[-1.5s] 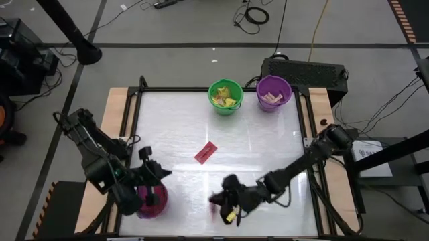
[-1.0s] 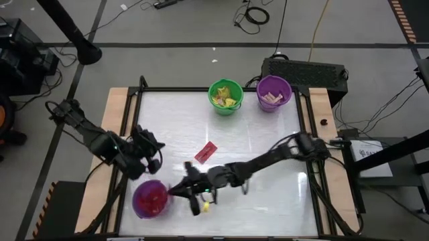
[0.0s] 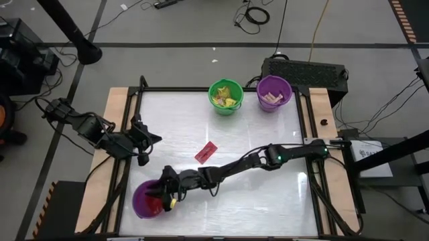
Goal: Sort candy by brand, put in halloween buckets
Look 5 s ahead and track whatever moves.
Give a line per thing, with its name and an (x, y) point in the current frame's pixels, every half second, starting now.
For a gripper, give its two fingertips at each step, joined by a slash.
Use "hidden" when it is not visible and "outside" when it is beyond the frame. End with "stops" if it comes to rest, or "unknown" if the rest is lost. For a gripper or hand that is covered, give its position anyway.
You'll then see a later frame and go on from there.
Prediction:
red candy packet: (206, 153) hidden hidden hidden hidden (167, 186) (162, 190) (155, 196) (148, 201) (151, 202) (152, 202)
robot's left gripper: (162, 138)/(162, 139) (162, 138)/(162, 139) (164, 137)/(164, 138) (164, 136)/(164, 137) (164, 136)/(165, 137) (166, 142)/(166, 144) (165, 137)/(166, 138) (169, 135)/(169, 136) (169, 135)/(169, 137) (170, 135)/(170, 137) (173, 138)/(173, 140)
robot's right gripper: (145, 191)/(146, 186) (170, 174)/(171, 168) (201, 161)/(202, 155) (207, 163)/(209, 158) (207, 165)/(207, 165) (180, 182)/(180, 182) (165, 180)/(165, 180) (147, 190)/(147, 190) (148, 199)/(148, 199) (149, 202)/(151, 198) (157, 198)/(159, 194)

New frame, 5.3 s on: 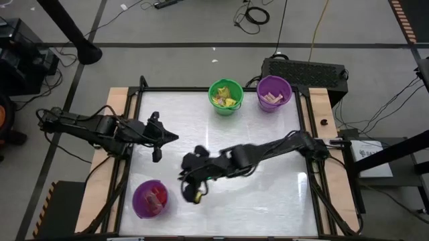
robot's left gripper: (178, 136)/(179, 138) (183, 130)/(183, 132) (179, 119)/(179, 121) (165, 122)/(165, 123) (167, 127)/(166, 128) stops
robot's right gripper: (178, 180)/(179, 176) (225, 145)/(225, 145) (257, 130)/(257, 130) (264, 143)/(264, 143) (266, 146)/(266, 146) (267, 135)/(267, 135) (266, 149)/(266, 149) stops

